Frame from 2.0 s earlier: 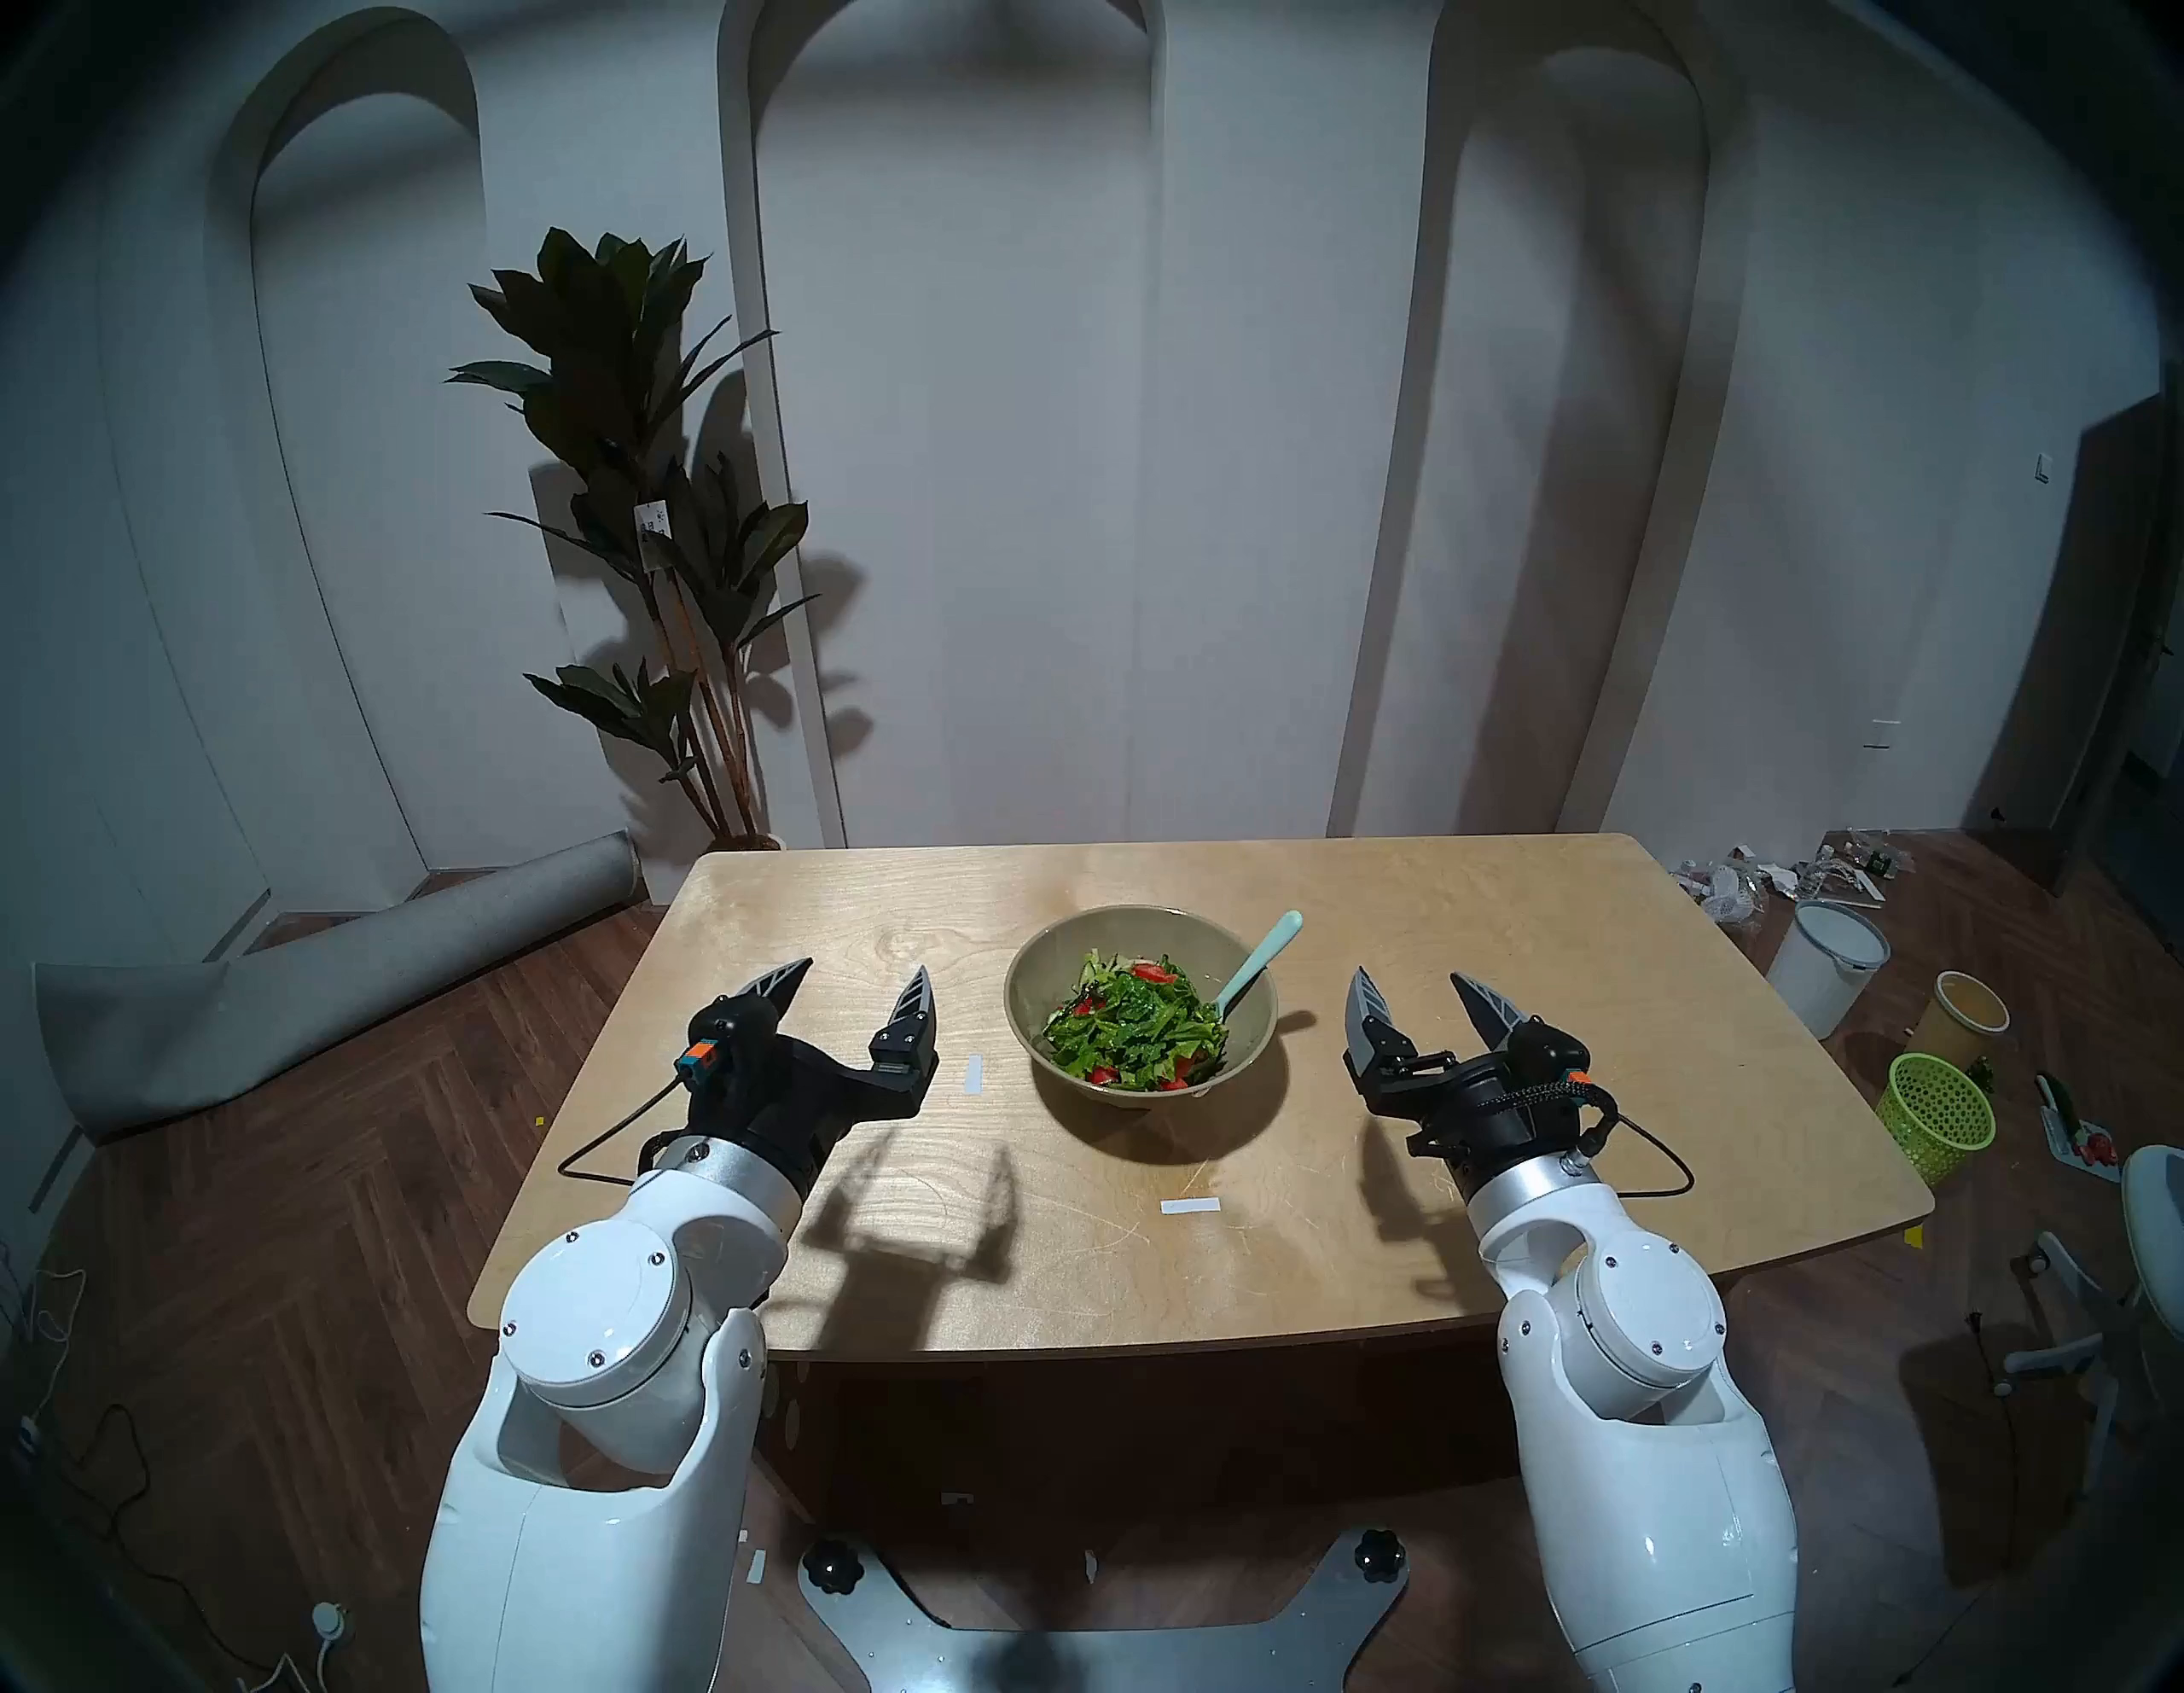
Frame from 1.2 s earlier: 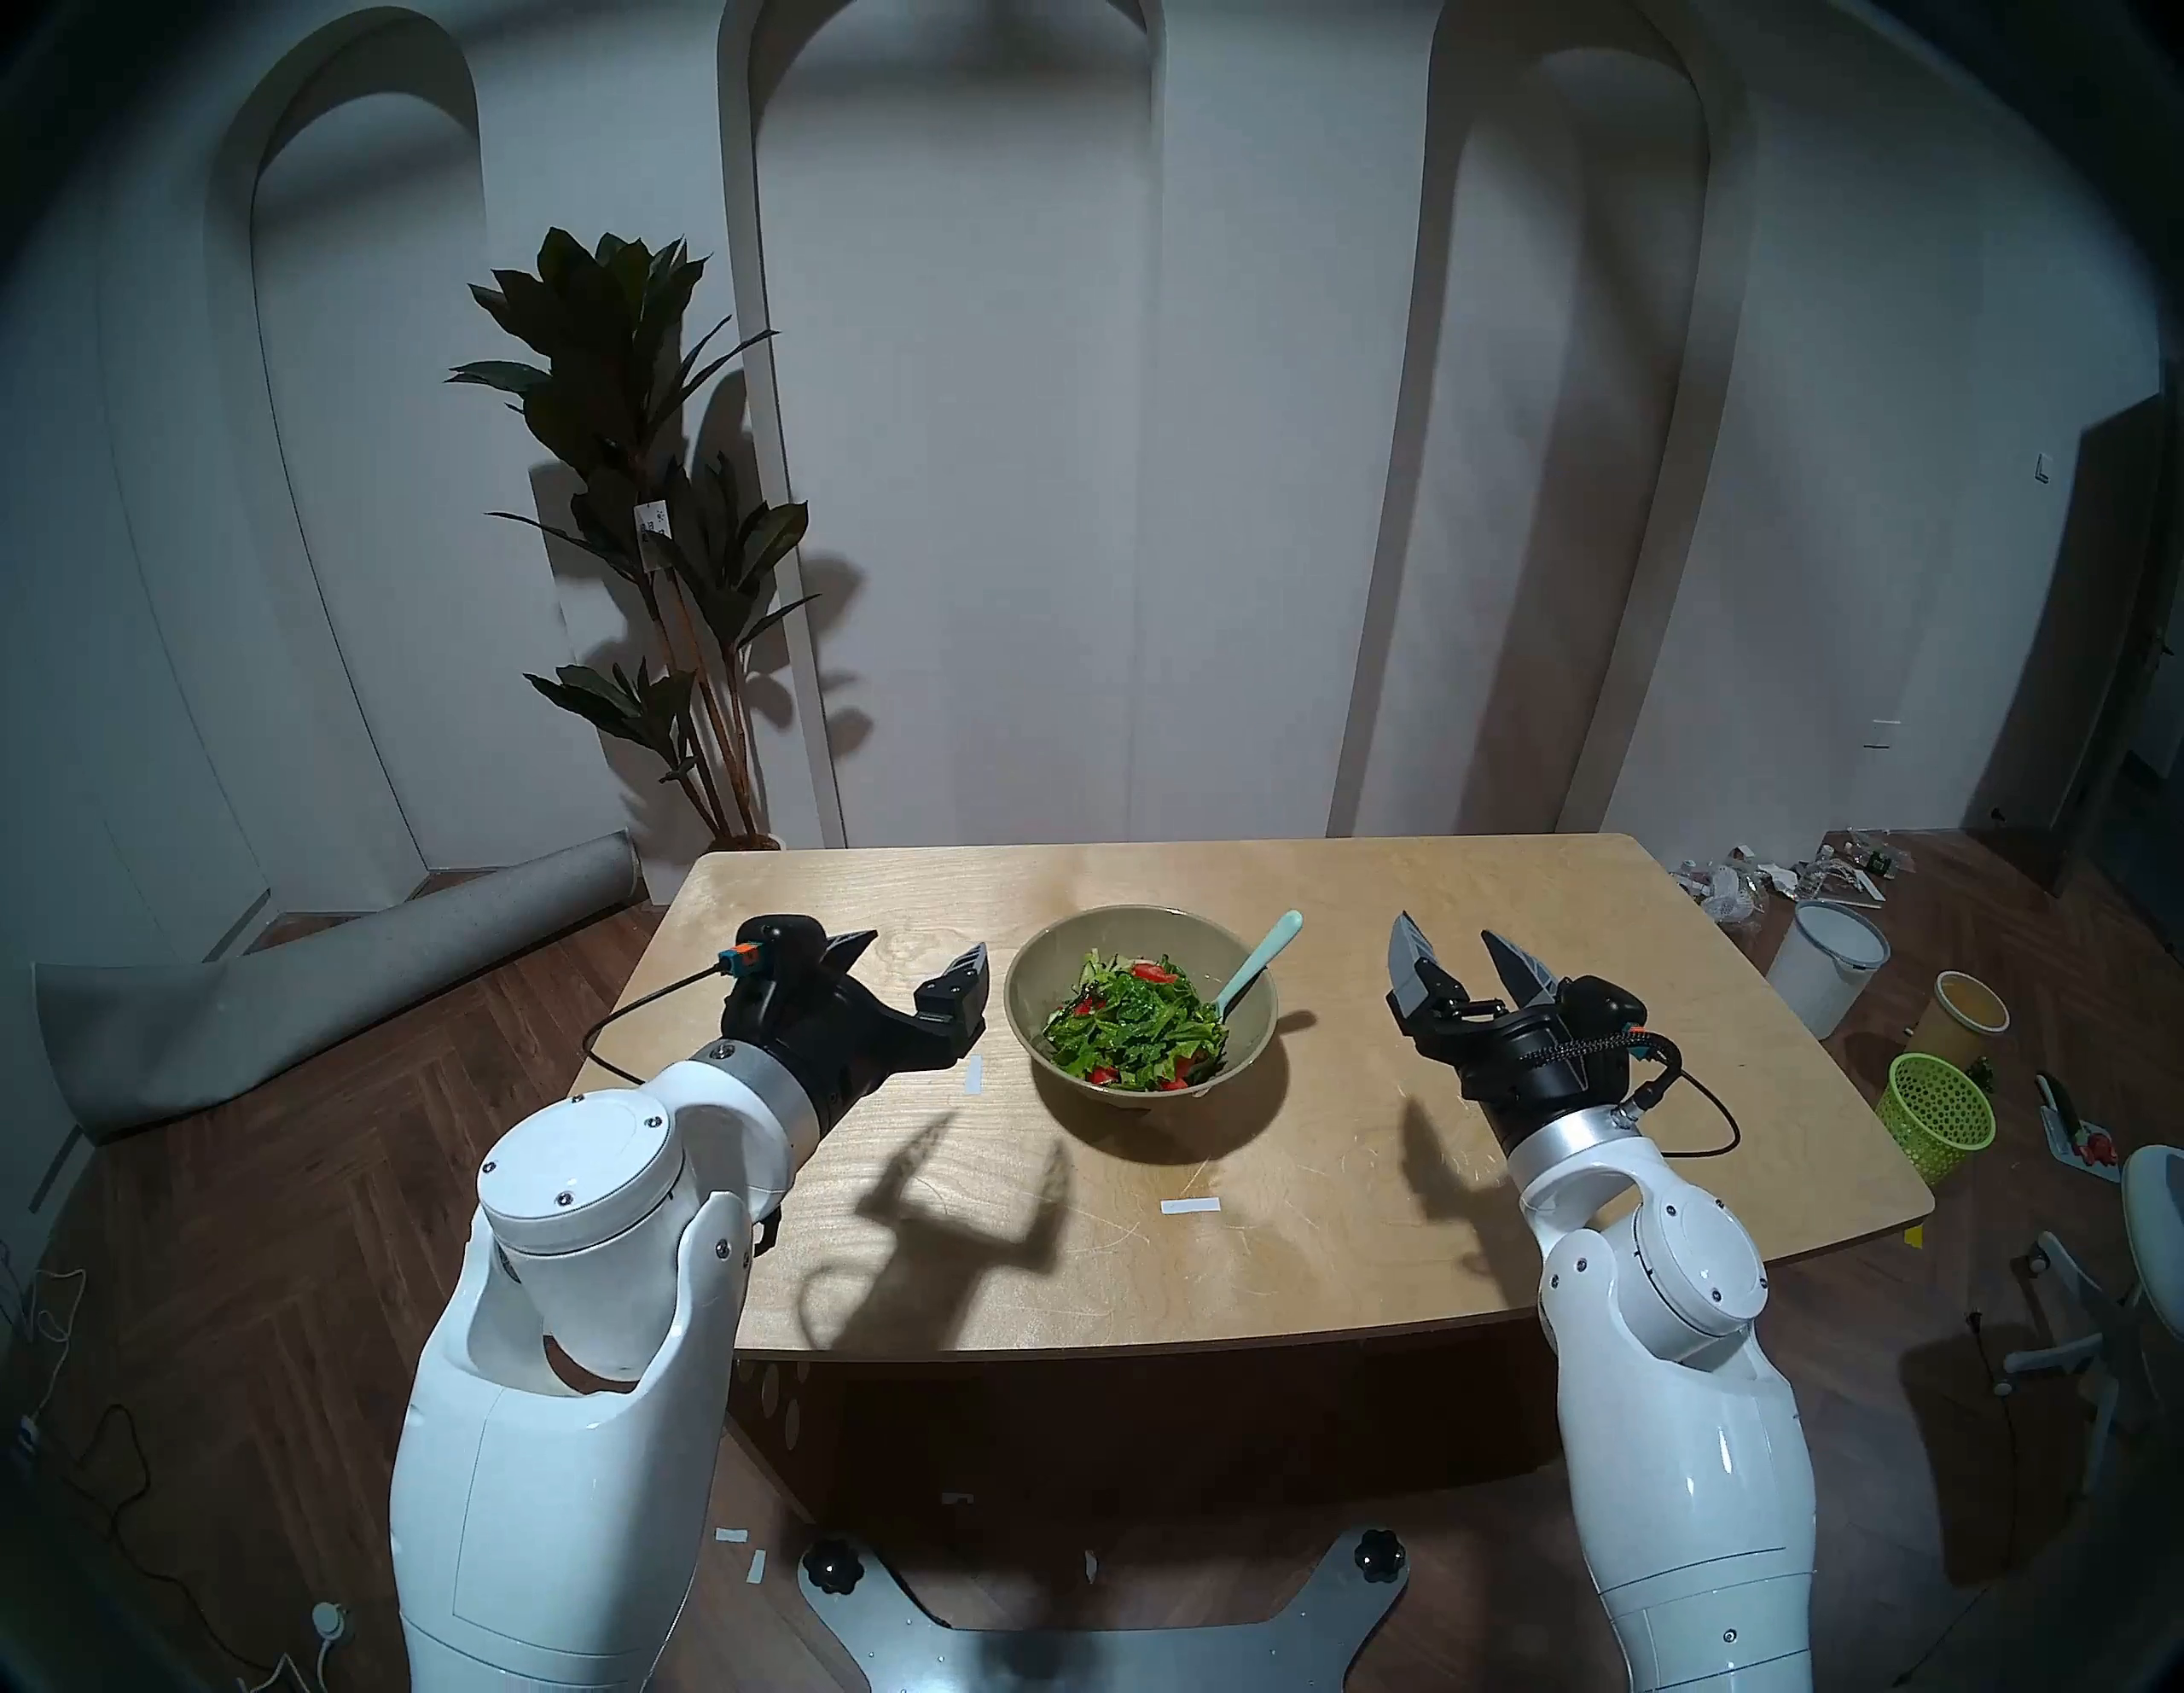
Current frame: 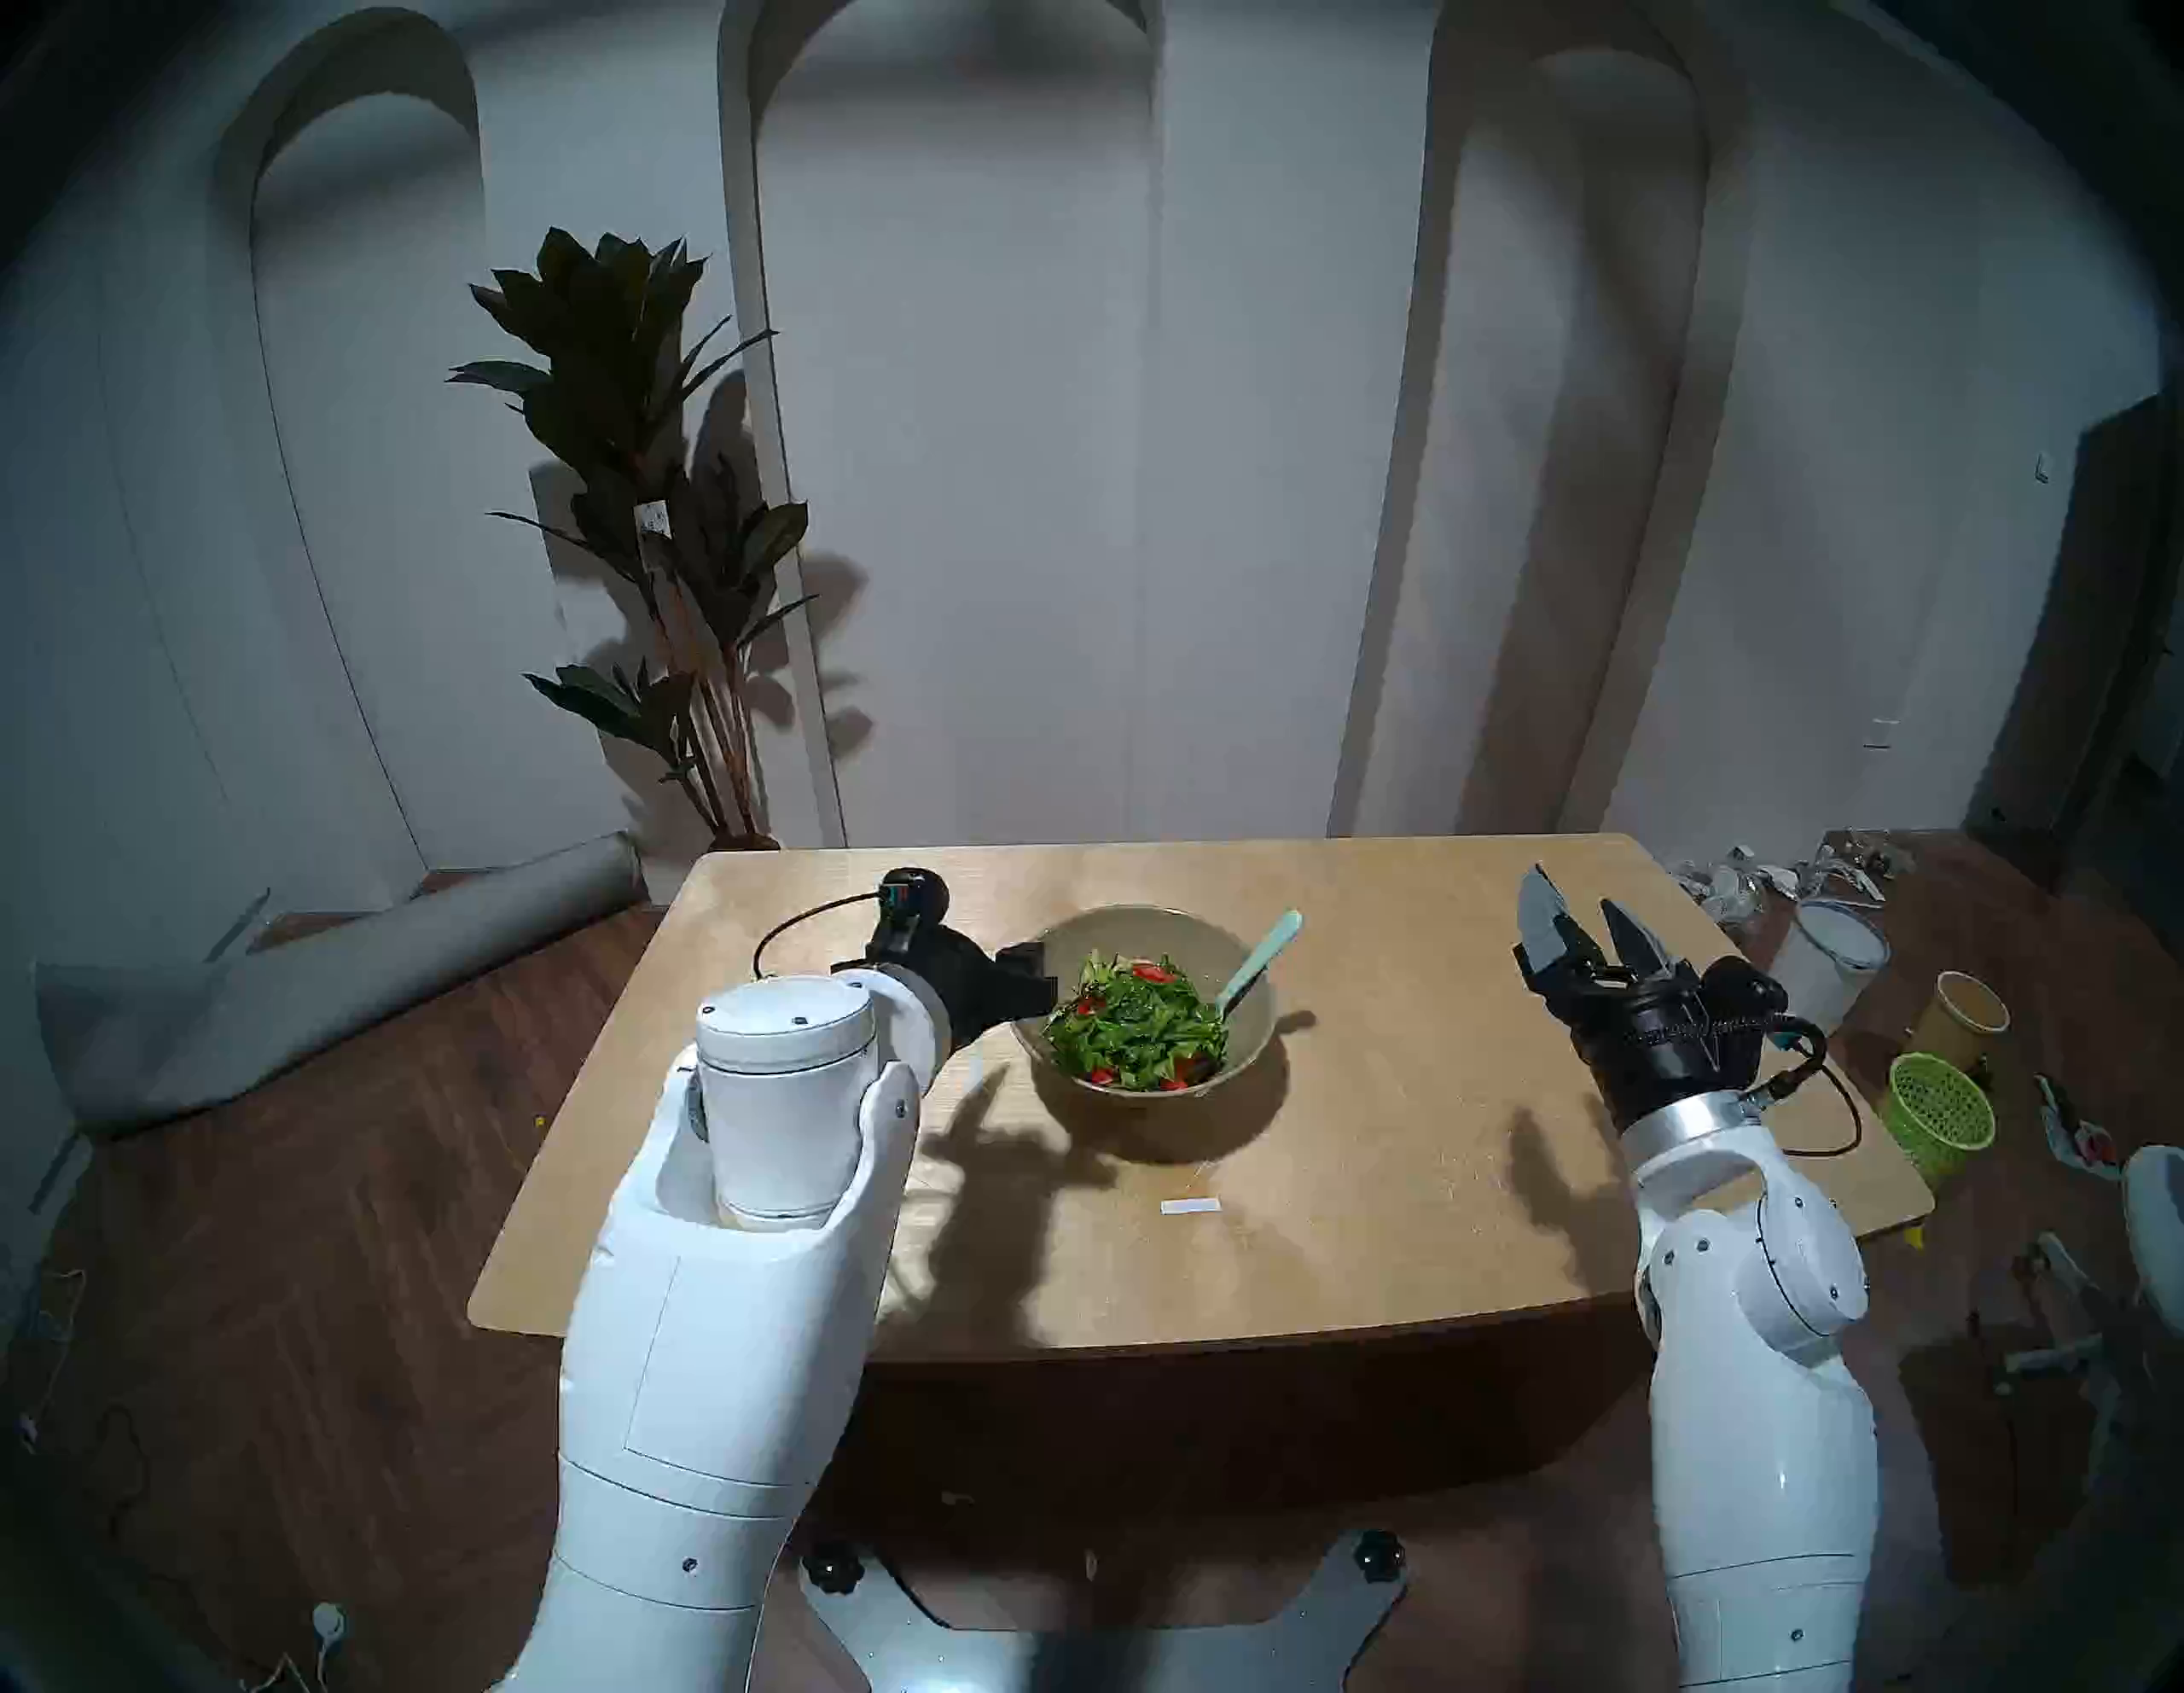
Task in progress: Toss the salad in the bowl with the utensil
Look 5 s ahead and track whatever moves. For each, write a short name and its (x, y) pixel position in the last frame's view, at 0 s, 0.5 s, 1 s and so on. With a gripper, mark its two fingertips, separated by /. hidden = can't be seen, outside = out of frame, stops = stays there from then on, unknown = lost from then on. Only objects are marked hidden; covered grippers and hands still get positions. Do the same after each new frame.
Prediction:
robot's left gripper: (968, 938)/(1031, 944) (962, 949)/(1055, 958) (979, 992)/(1070, 999) (987, 986)/(1071, 992) (986, 1000)/(1066, 1005) (1012, 1001)/(1035, 1002) (1025, 998)/(1037, 999) stops
robot's right gripper: (1601, 909)/(1529, 878) (1616, 905)/(1545, 874) (1625, 901)/(1553, 868) (1639, 899)/(1567, 865) (1653, 897)/(1581, 863) (1659, 899)/(1588, 863) (1669, 899)/(1597, 863) (1637, 897)/(1567, 862) (1442, 883)/(1379, 845) (1353, 912)/(1282, 878) (1313, 921)/(1244, 883)

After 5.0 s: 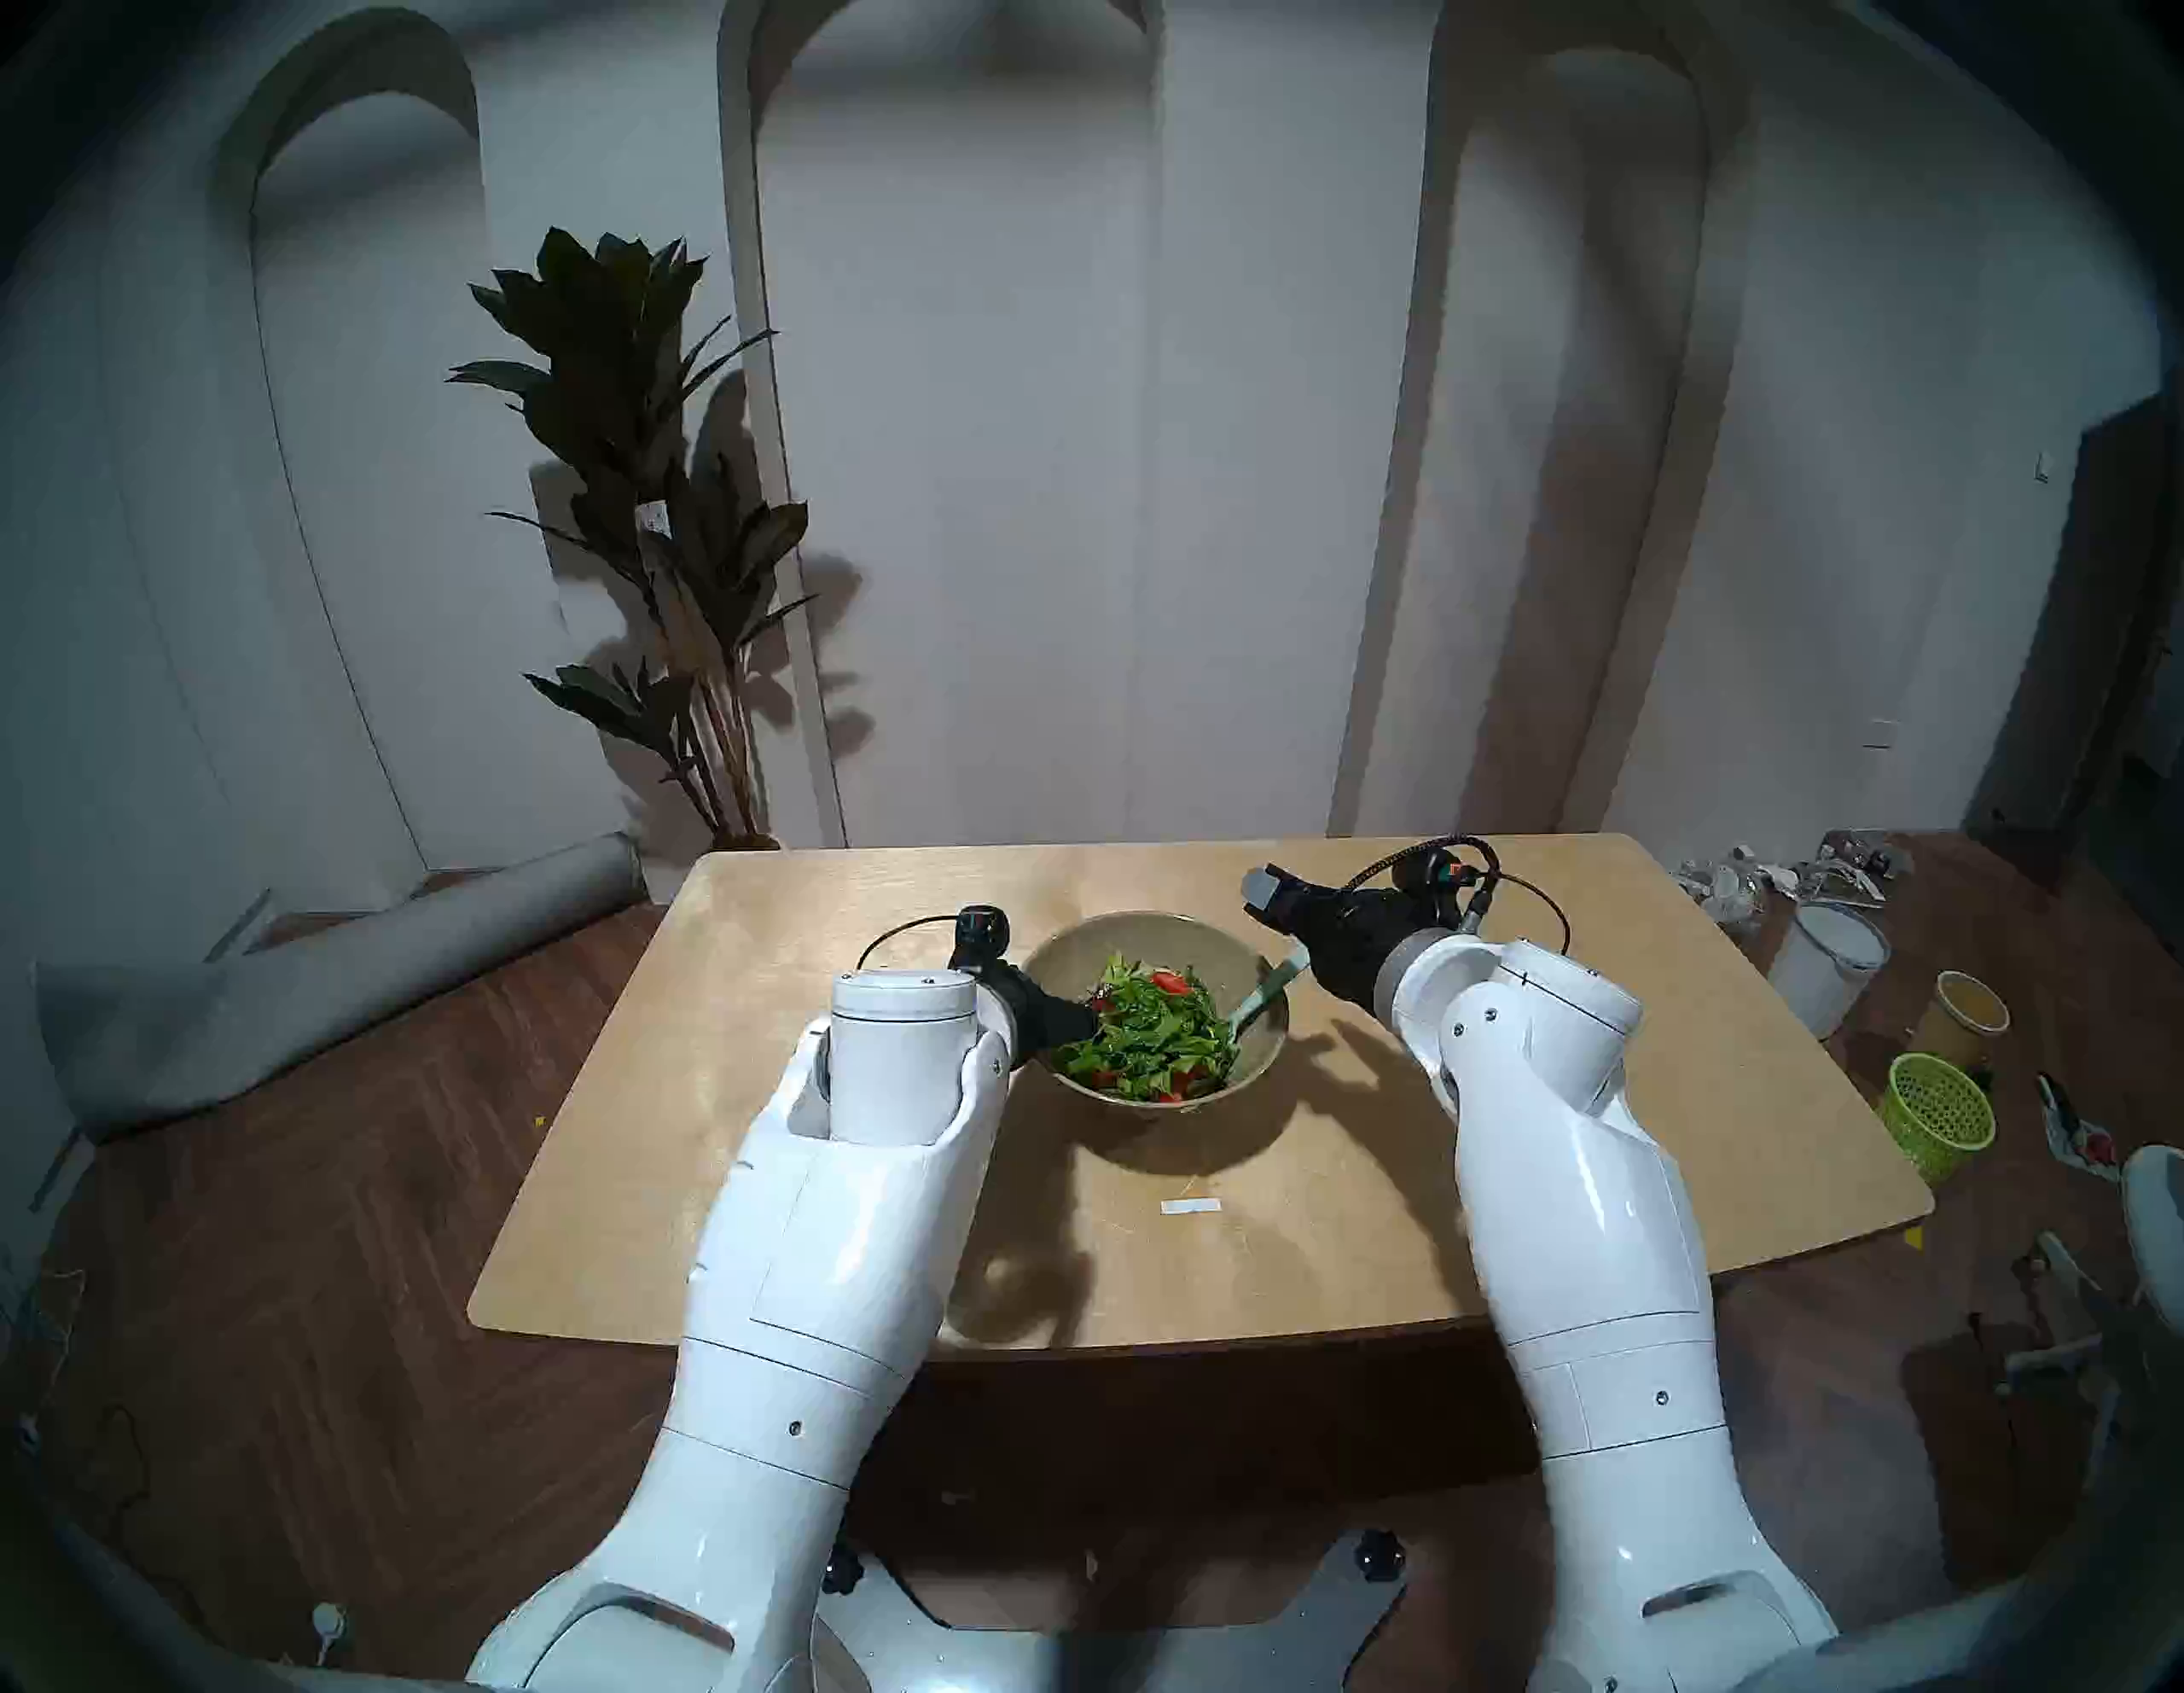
mint green plastic fork: (1249, 1000) (1249, 1000) (1249, 1000) (1249, 1000) (1252, 1000) (1252, 997) (1252, 995) (1248, 990) (1237, 981) (1218, 971) (1195, 961)
robot's right gripper: (1313, 921)/(1244, 883) (1325, 949)/(1255, 908) (1324, 969)/(1254, 932) (1313, 968)/(1242, 935) (1308, 966)/(1237, 934) (1294, 957)/(1261, 942) (1290, 952)/(1269, 943) (1274, 924)/(1272, 923) (1259, 918)/(1257, 917) (1218, 914)/(1215, 914) (1192, 900)/(1190, 898)

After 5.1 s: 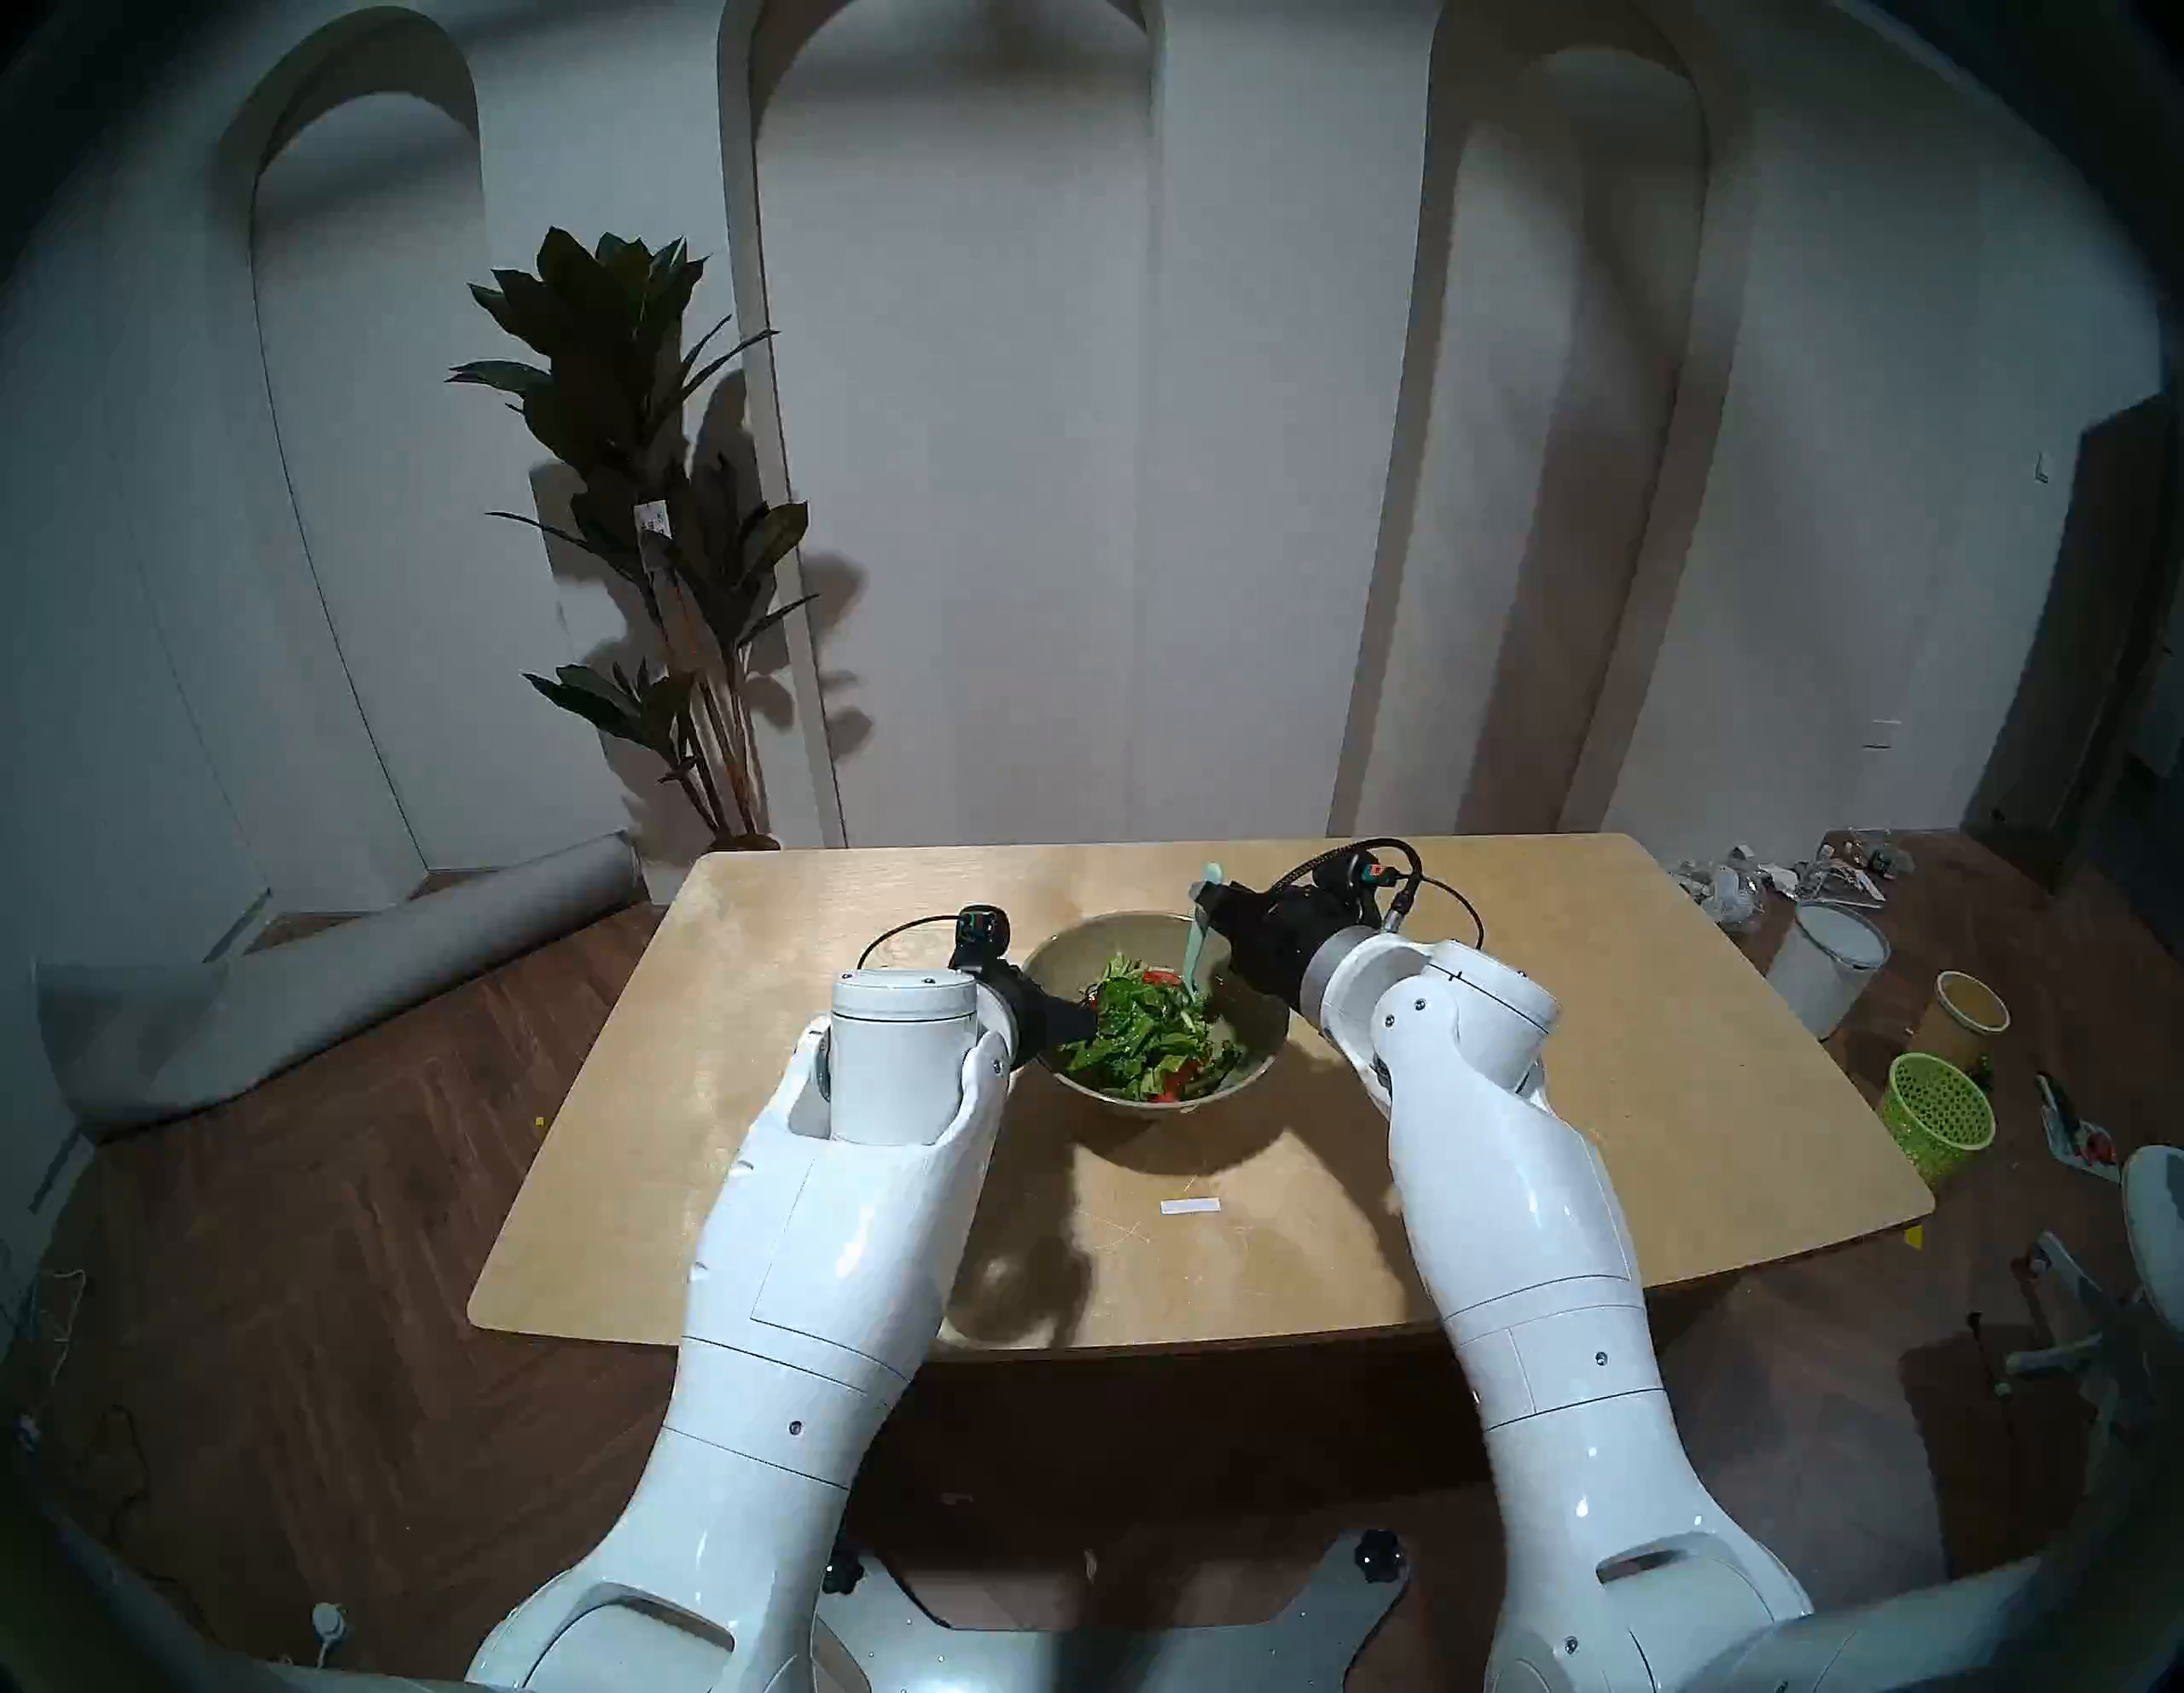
mint green plastic fork: (1191, 959) (1160, 915) (1218, 915) (1206, 950) (1193, 986) (1194, 975) (1199, 952) (1230, 939) (1269, 943) (1239, 947) (1179, 943)
robot's right gripper: (1192, 894)/(1190, 892) (1188, 854)/(1186, 853) (1242, 852)/(1240, 851) (1227, 927)/(1225, 927) (1195, 951)/(1193, 950) (1162, 934)/(1160, 933) (1186, 887)/(1185, 886) (1244, 869)/(1242, 868) (1283, 873)/(1281, 872) (1244, 882)/(1242, 882) (1168, 879)/(1167, 878)

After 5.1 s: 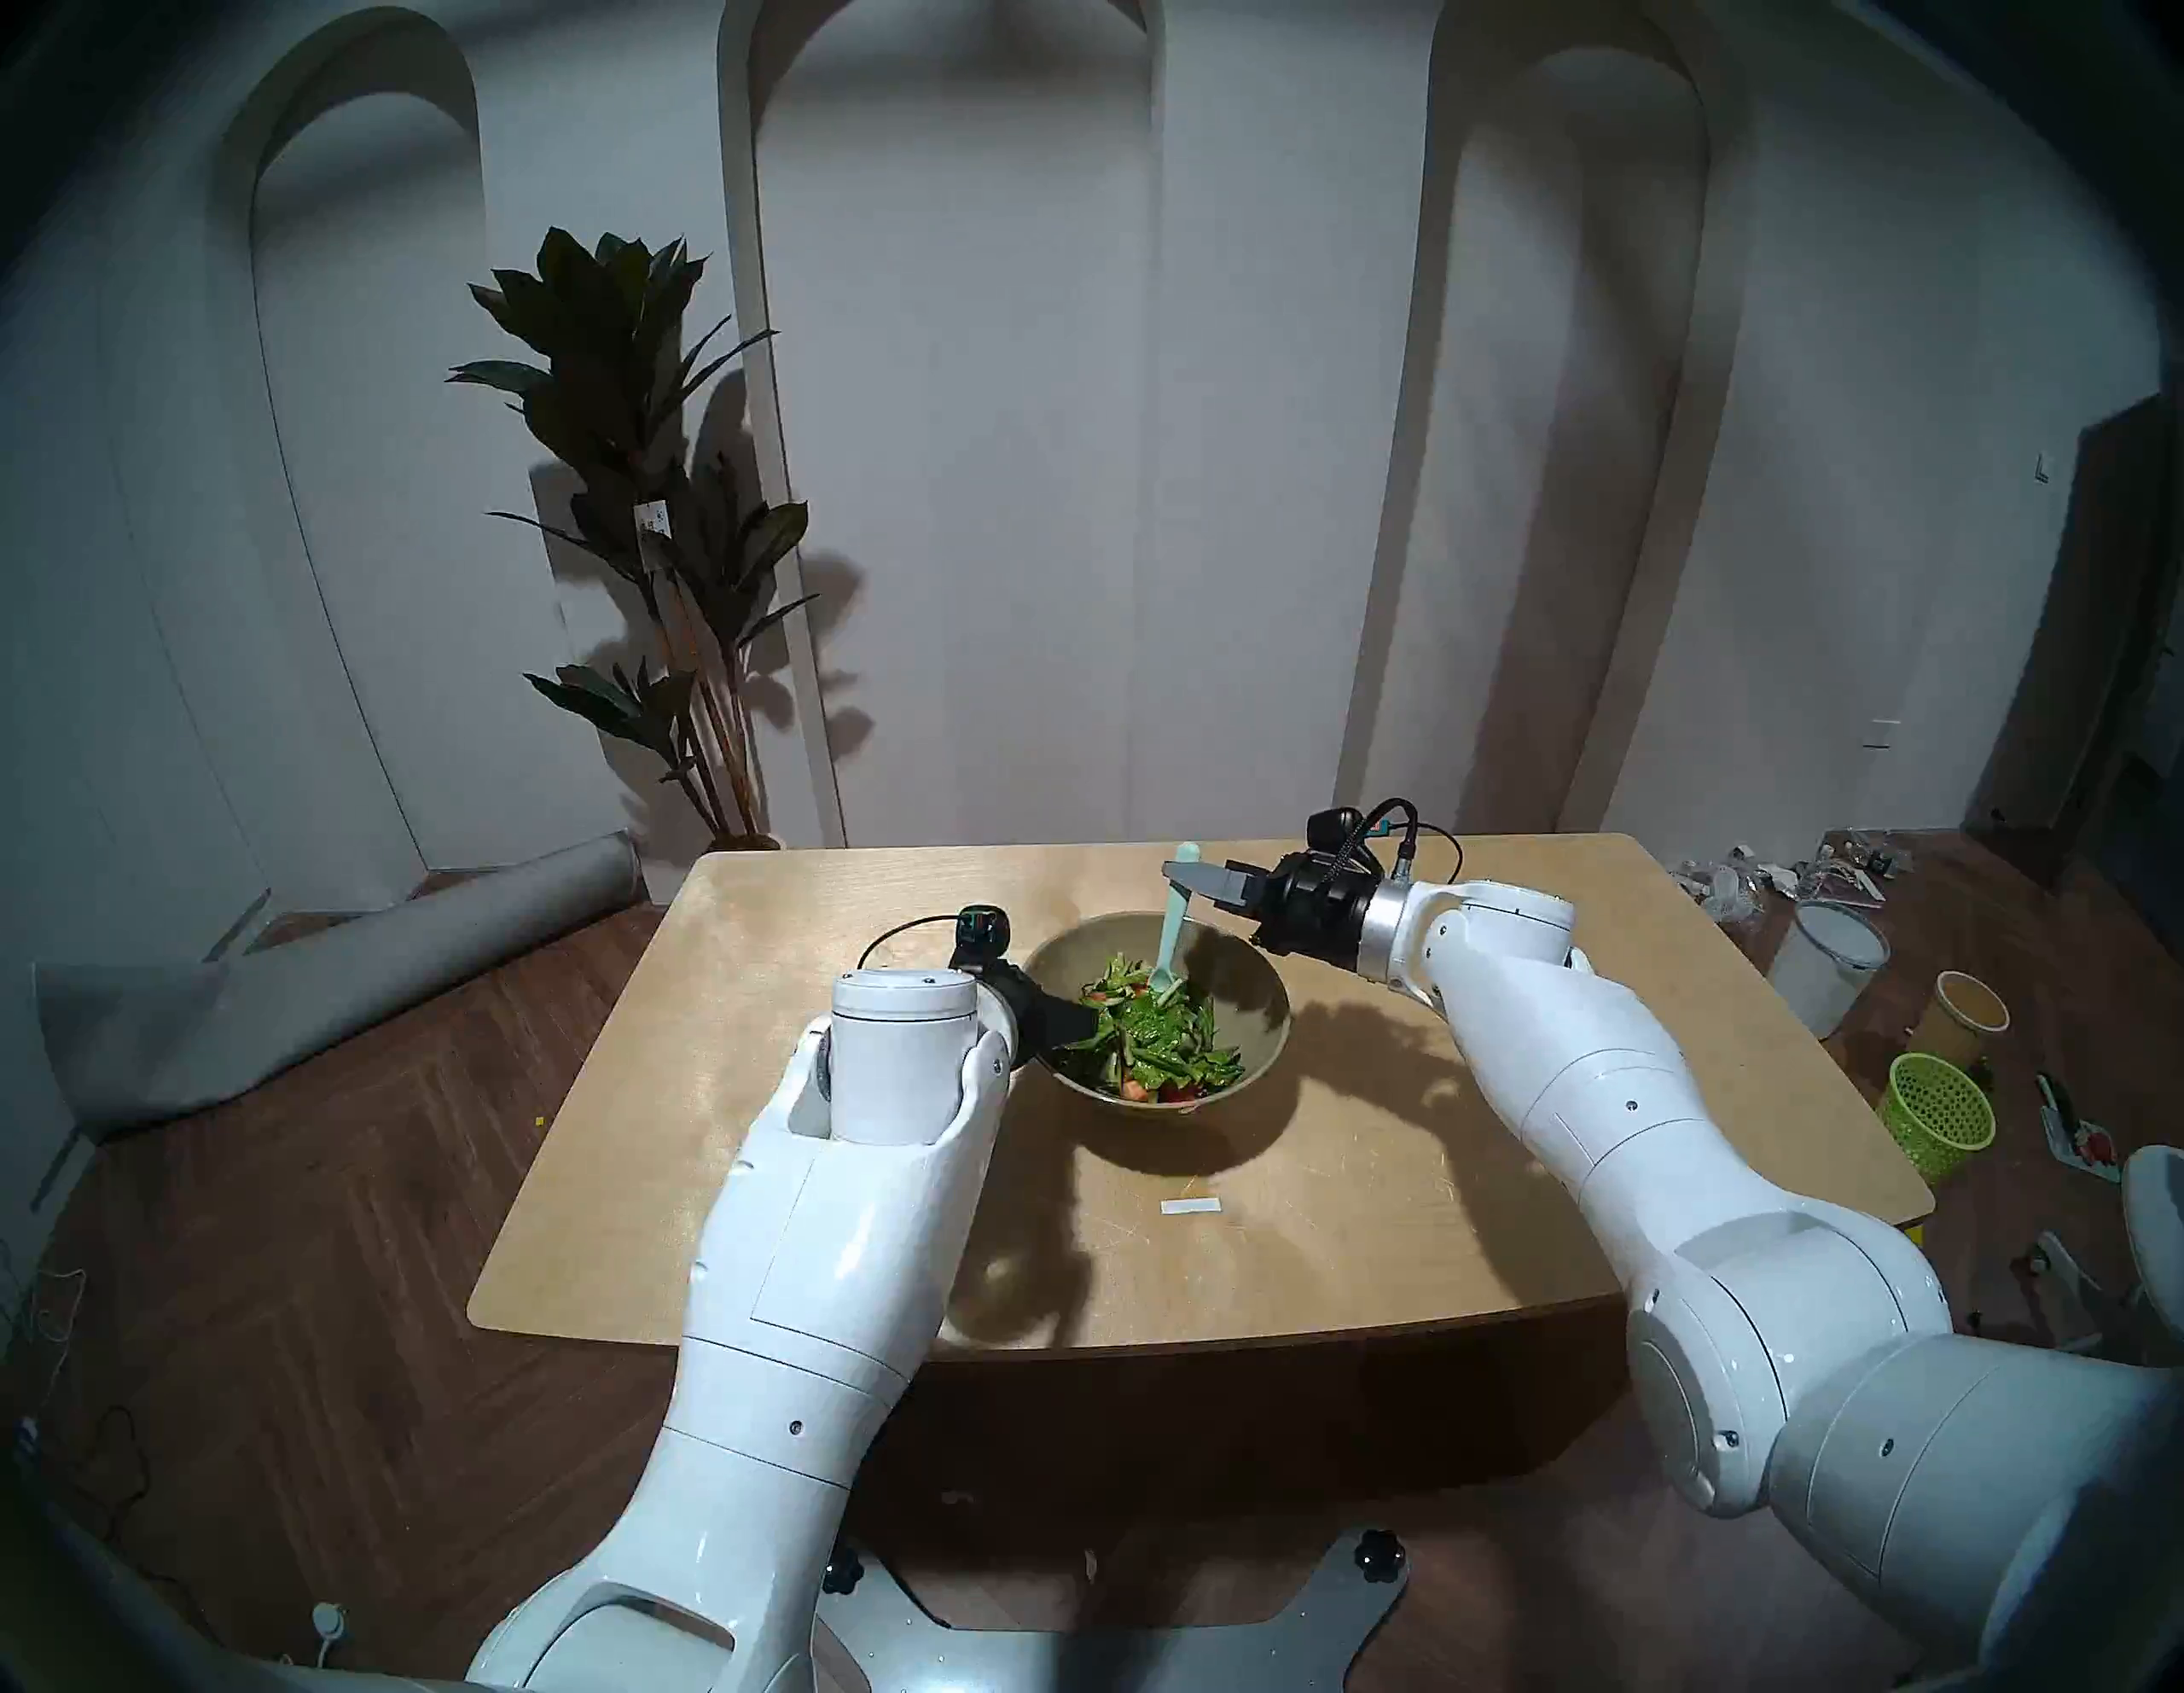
mint green plastic fork: (1167, 942) (1211, 870) (1235, 908) (1217, 930) (1197, 955) (1170, 968) (1144, 953) (1181, 918) (1207, 900) (1203, 920) (1176, 956)
robot's right gripper: (1162, 876)/(1160, 876) (1212, 799)/(1211, 799) (1219, 840)/(1218, 840) (1202, 860)/(1200, 860) (1165, 900)/(1164, 900) (1129, 910)/(1127, 910) (1111, 884)/(1110, 883) (1157, 848)/(1157, 848) (1193, 820)/(1192, 820) (1172, 855)/(1170, 856) (1138, 897)/(1137, 898)

